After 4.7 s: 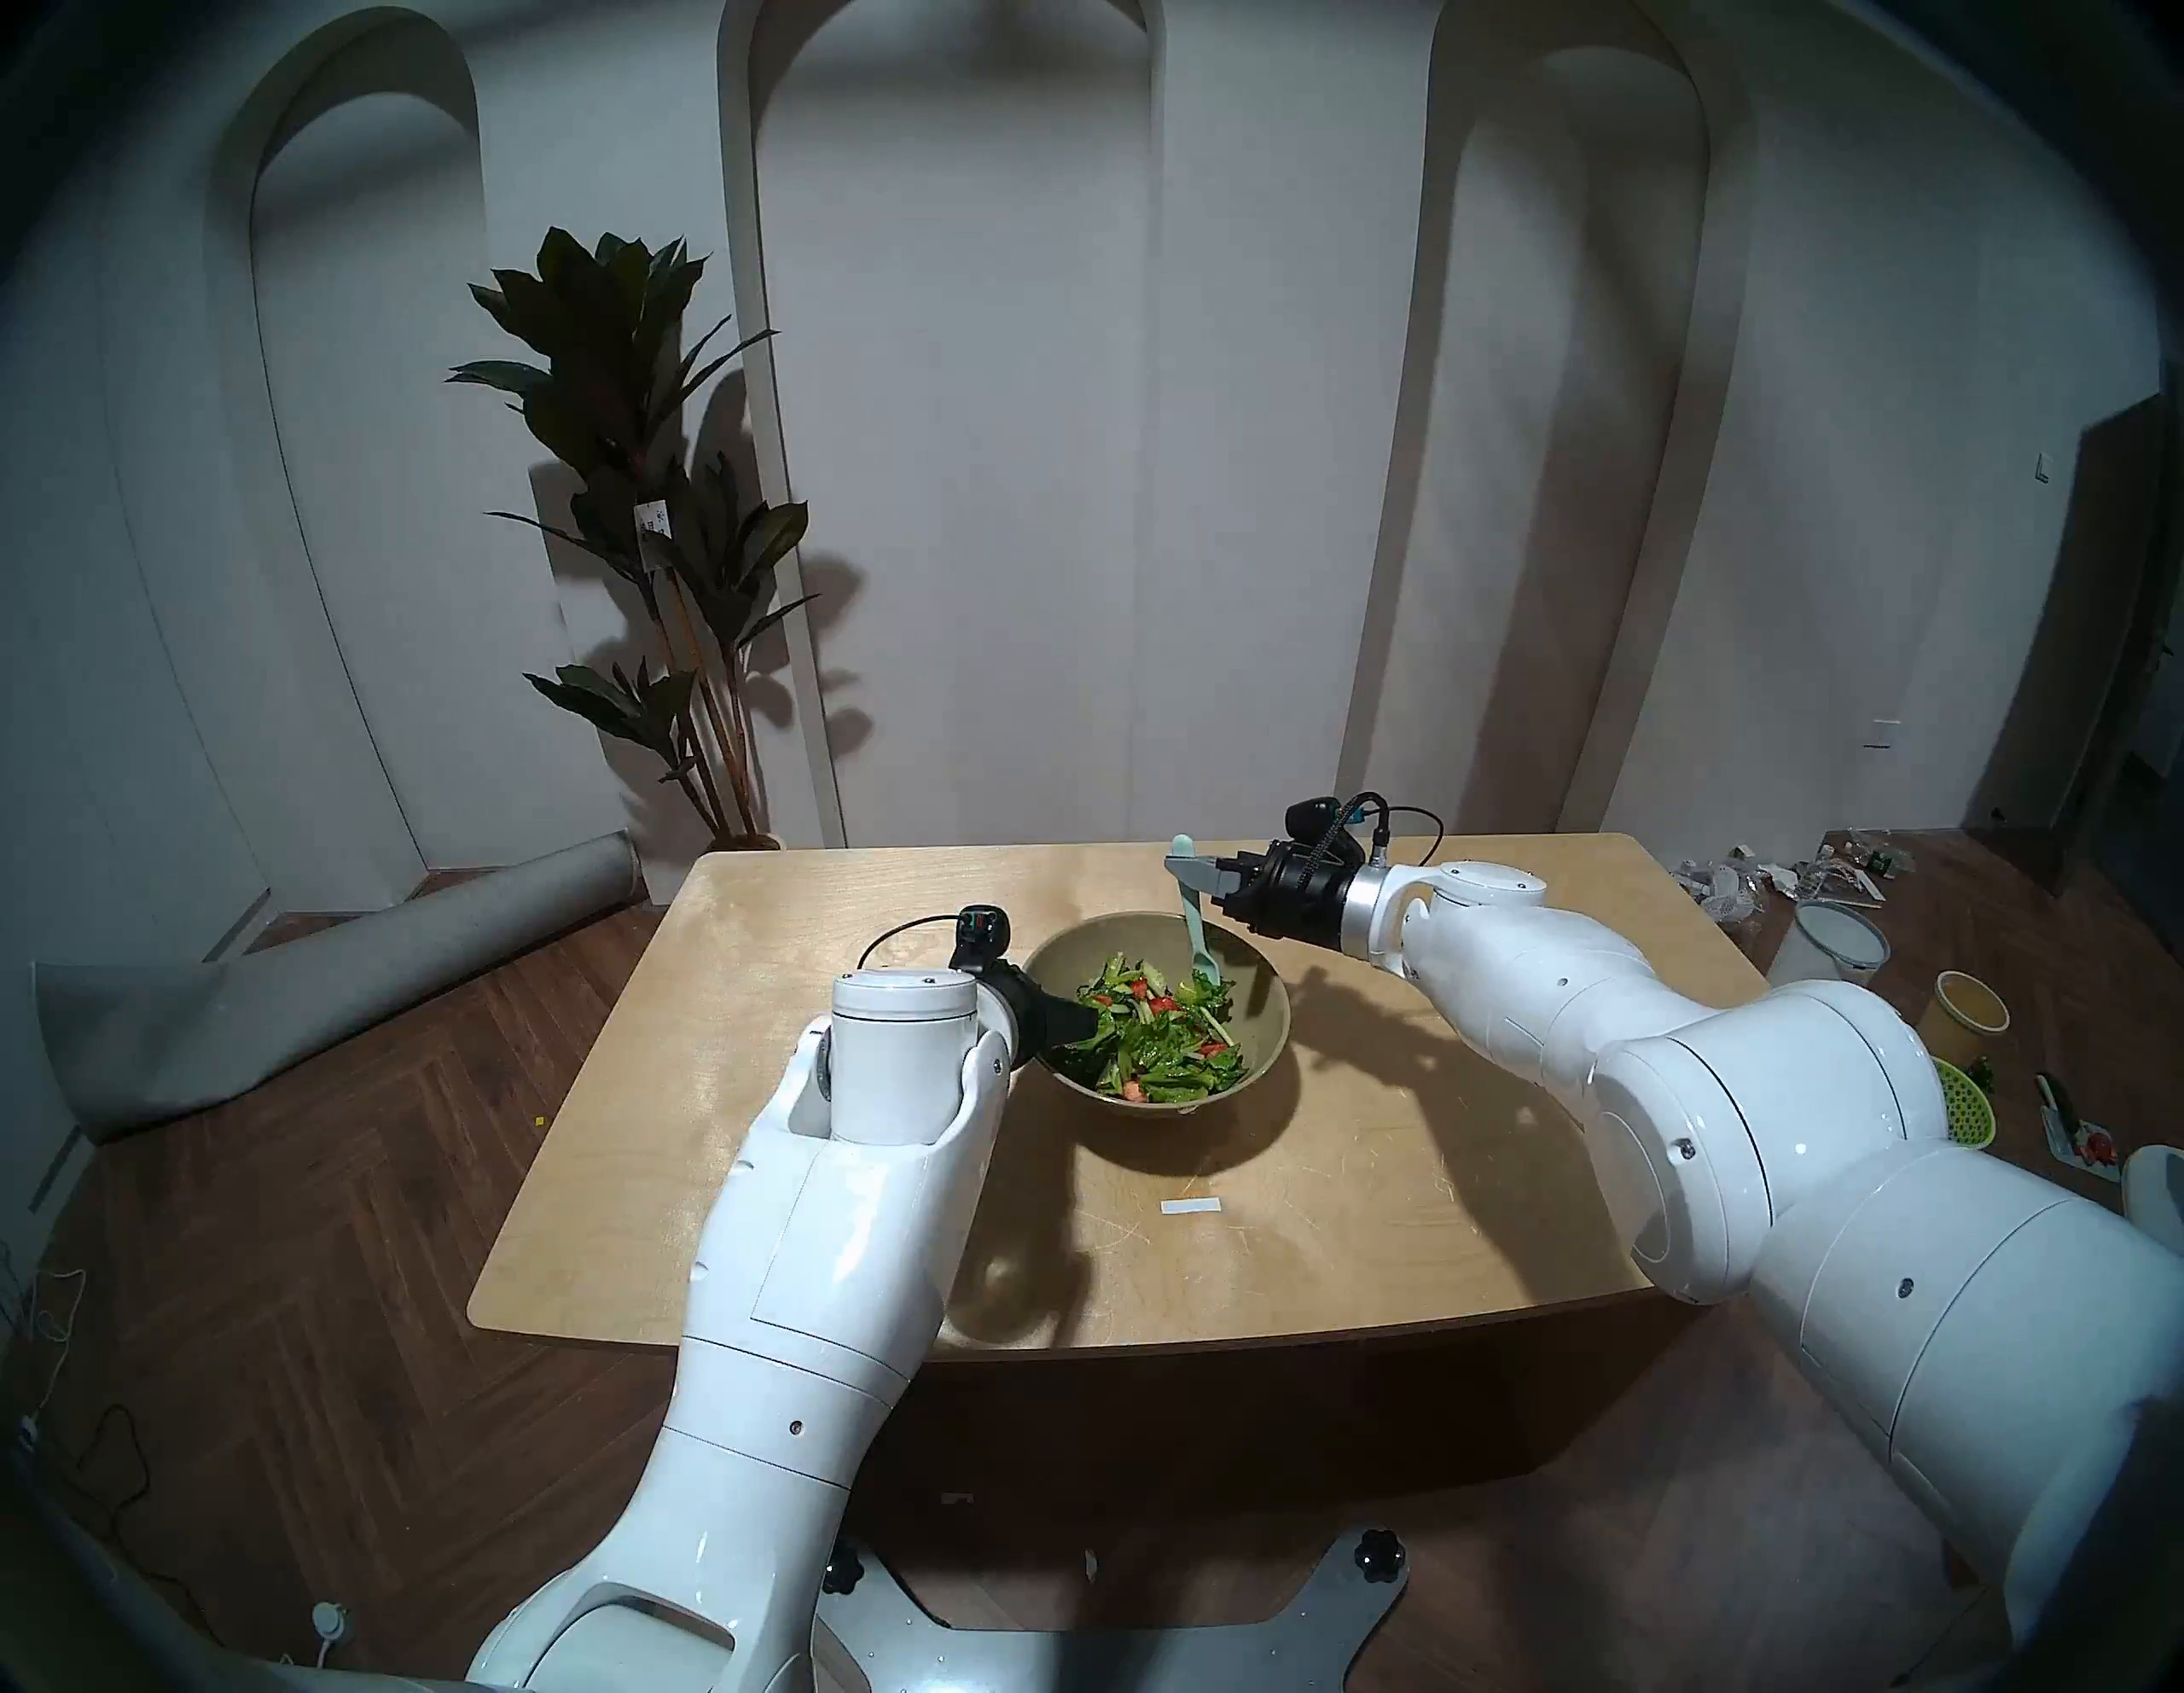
mint green plastic fork: (1198, 935) (1161, 969) (1148, 976) (1147, 943) (1174, 911) (1146, 945) (1111, 974) (1155, 994) (1196, 1007) (1218, 963) (1203, 898)
robot's right gripper: (1161, 873)/(1160, 874) (1122, 914)/(1120, 914) (1097, 918)/(1096, 919) (1099, 879)/(1098, 880) (1149, 831)/(1148, 831) (1101, 889)/(1100, 890) (1070, 903)/(1069, 905) (1138, 953)/(1138, 955) (1185, 958)/(1184, 960) (1206, 901)/(1205, 903) (1194, 827)/(1193, 829)

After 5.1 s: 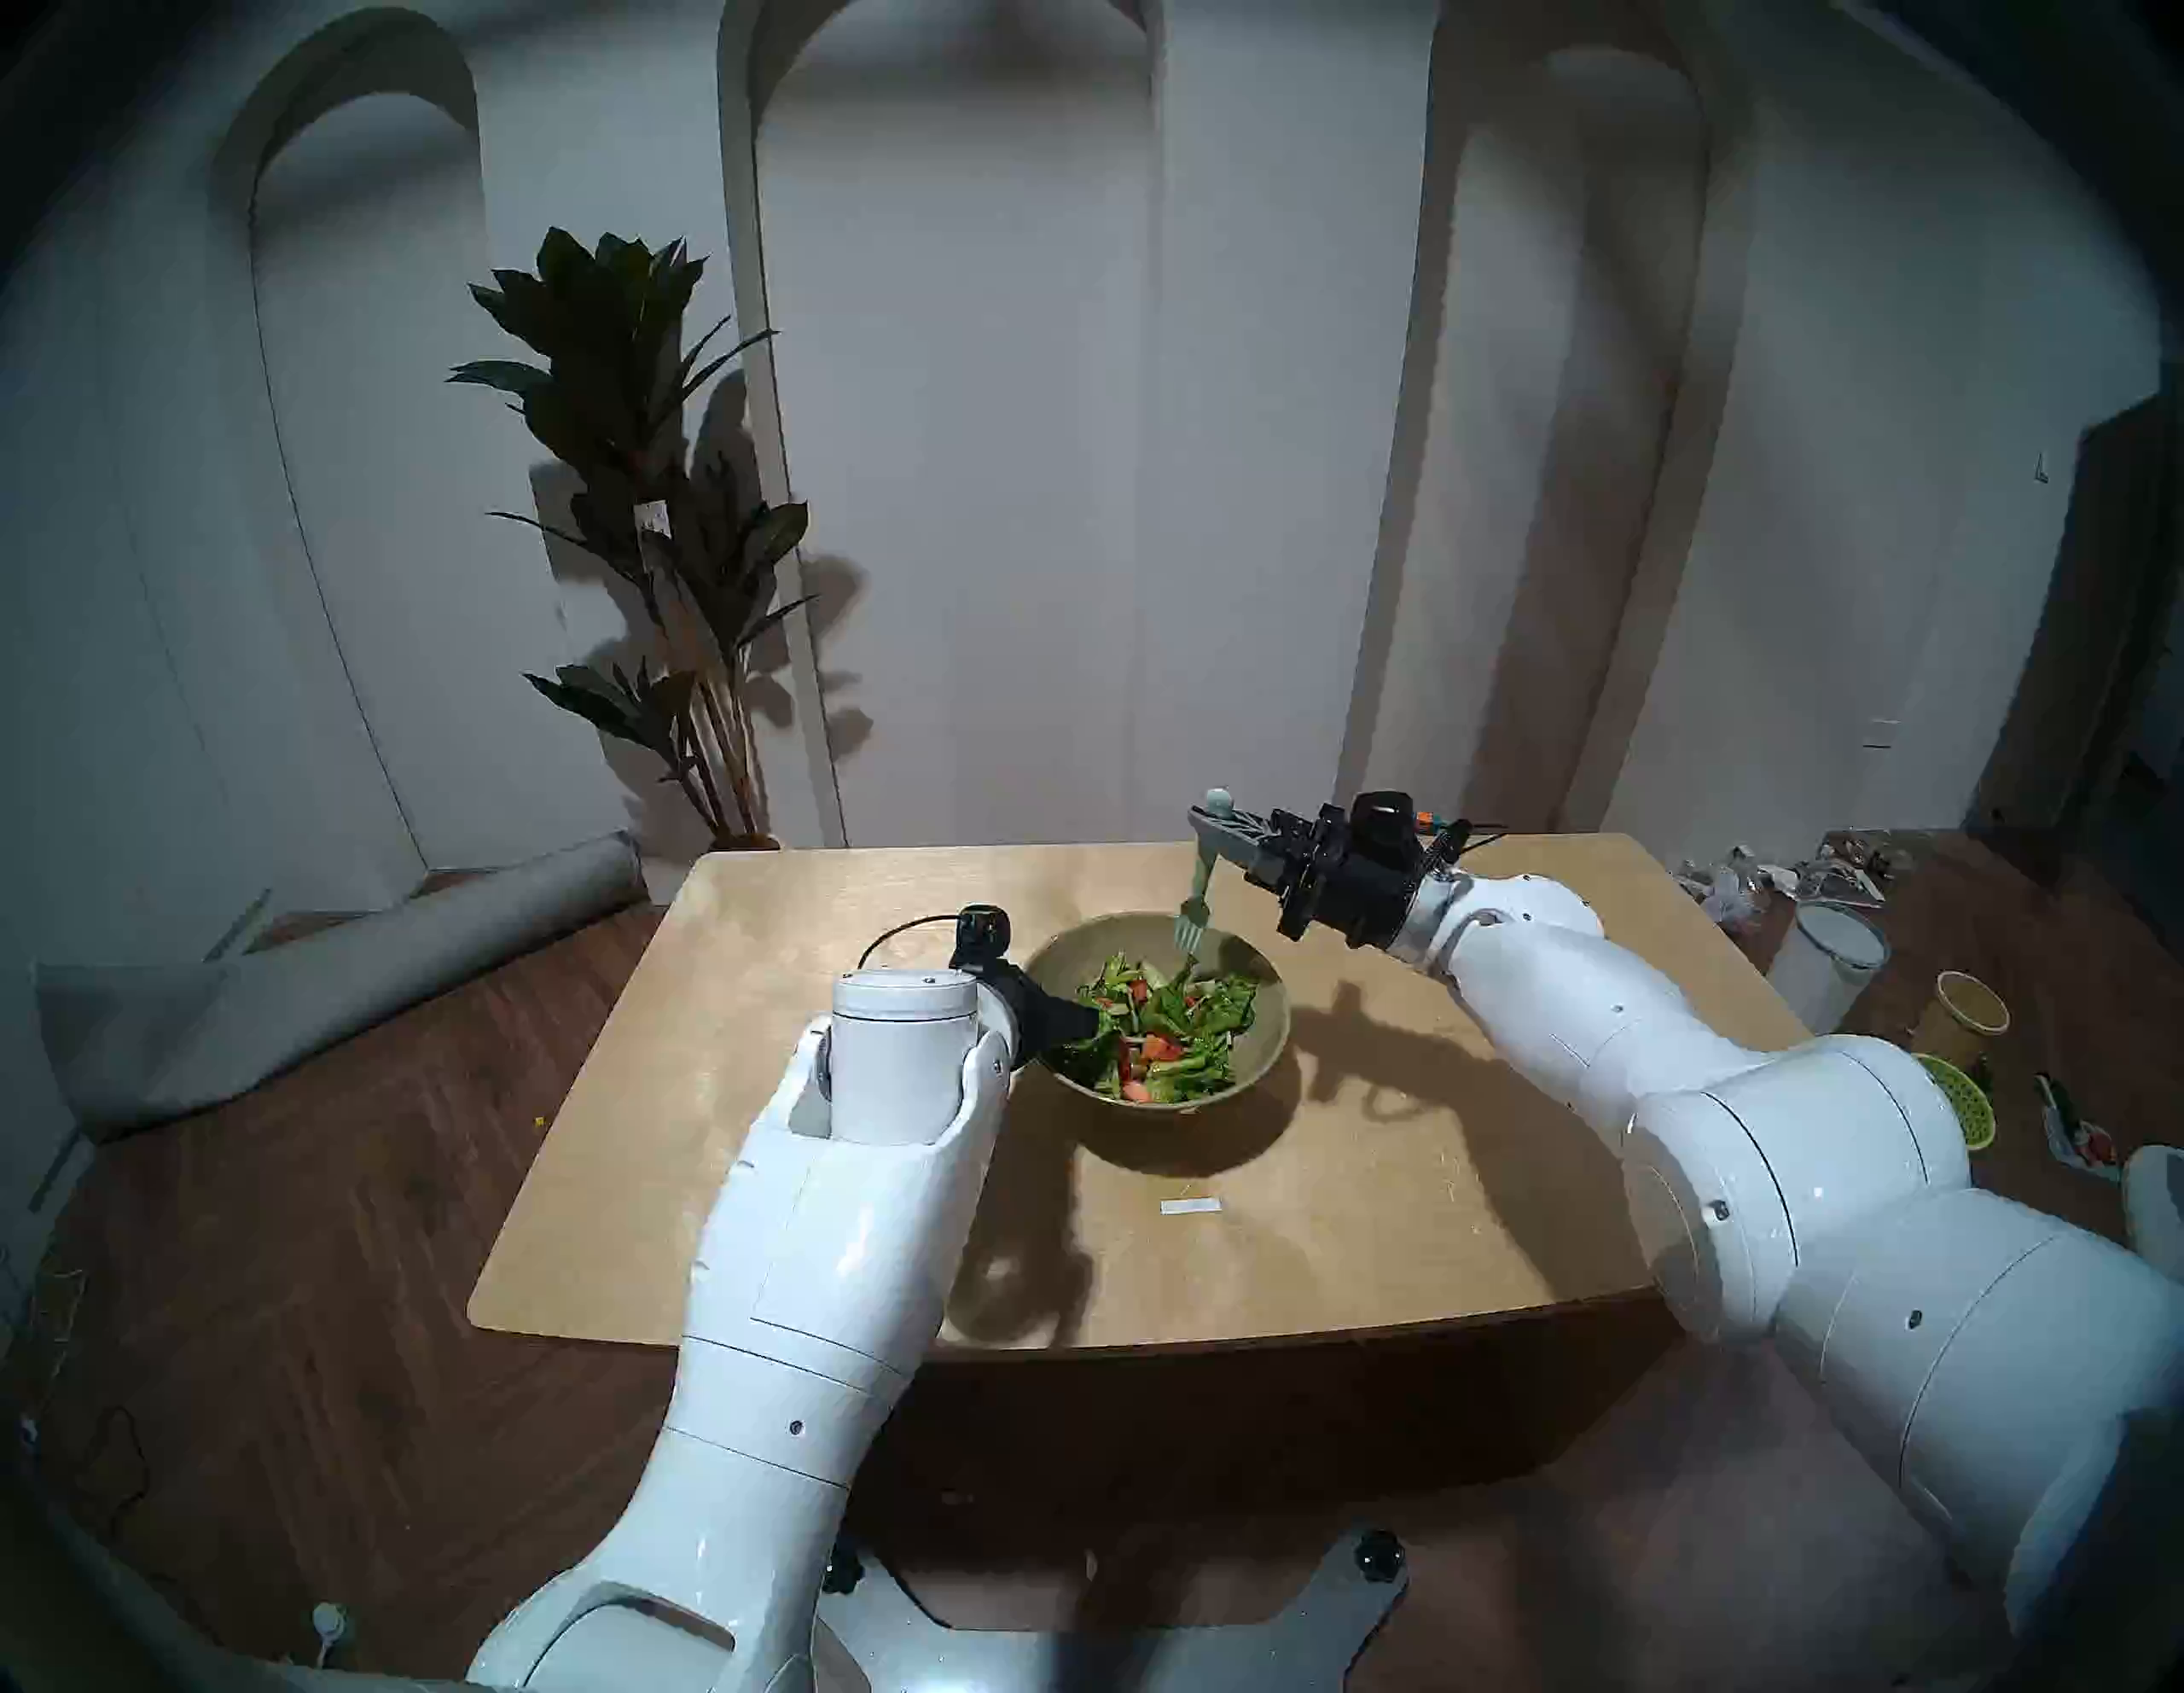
mint green plastic fork: (1198, 884) (1107, 915) (1094, 926) (1102, 930) (1111, 933) (1122, 933) (1136, 926) (1150, 919) (1159, 965) (1149, 1028) (1138, 1055)
robot's right gripper: (1183, 818)/(1182, 820) (1090, 851)/(1089, 853) (1080, 861)/(1079, 863) (1113, 863)/(1113, 866) (1126, 887)/(1125, 888) (1166, 867)/(1165, 868) (1181, 826)/(1180, 828) (1175, 847)/(1173, 848) (1177, 901)/(1176, 902) (1153, 995)/(1152, 997) (1131, 1011)/(1130, 1014)

